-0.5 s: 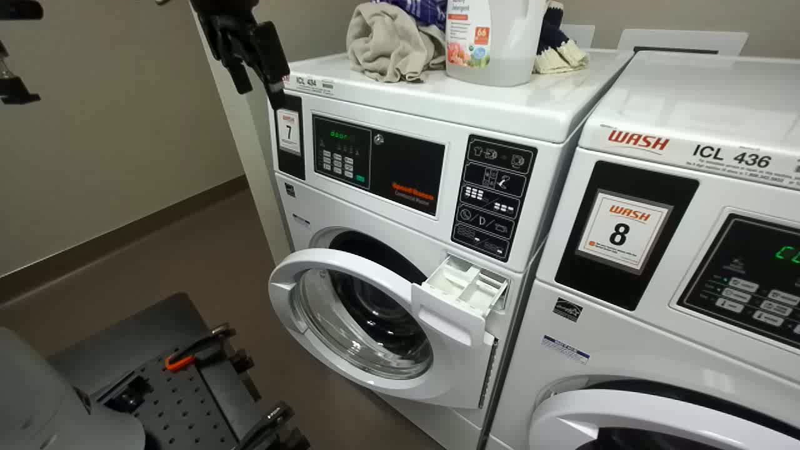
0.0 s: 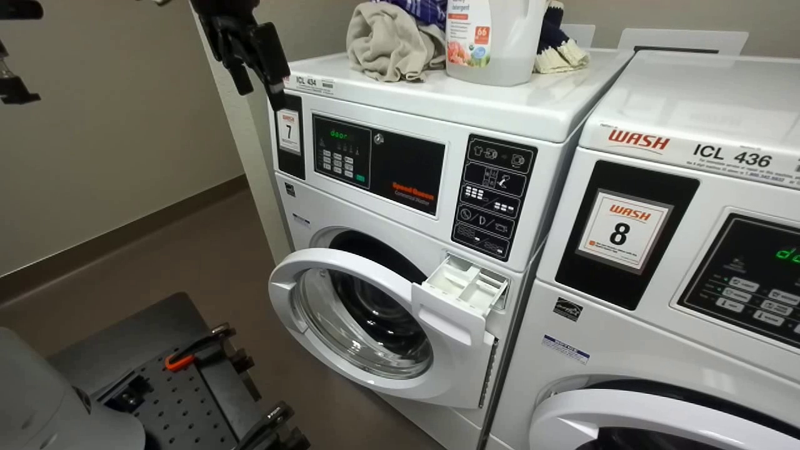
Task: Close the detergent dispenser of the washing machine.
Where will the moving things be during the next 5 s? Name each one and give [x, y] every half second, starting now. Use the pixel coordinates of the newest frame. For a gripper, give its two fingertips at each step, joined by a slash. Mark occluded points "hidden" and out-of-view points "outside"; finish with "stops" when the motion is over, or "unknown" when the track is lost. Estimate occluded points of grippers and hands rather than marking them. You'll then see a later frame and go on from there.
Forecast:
white detergent dispenser drawer: [459, 300] [459, 300] [459, 300] [459, 300] [459, 300] [459, 300] [462, 296] [467, 291] [471, 286] [475, 282] [476, 281]
gripper: [279, 109]/[247, 94] [328, 151]/[305, 134] [390, 229]/[373, 204] [411, 289]/[400, 261] [412, 350]/[405, 316] [426, 372]/[418, 335] [444, 369]/[434, 333] [466, 346]/[454, 314] [475, 332]/[464, 301] [473, 333]/[462, 302] [469, 300]/[457, 271]

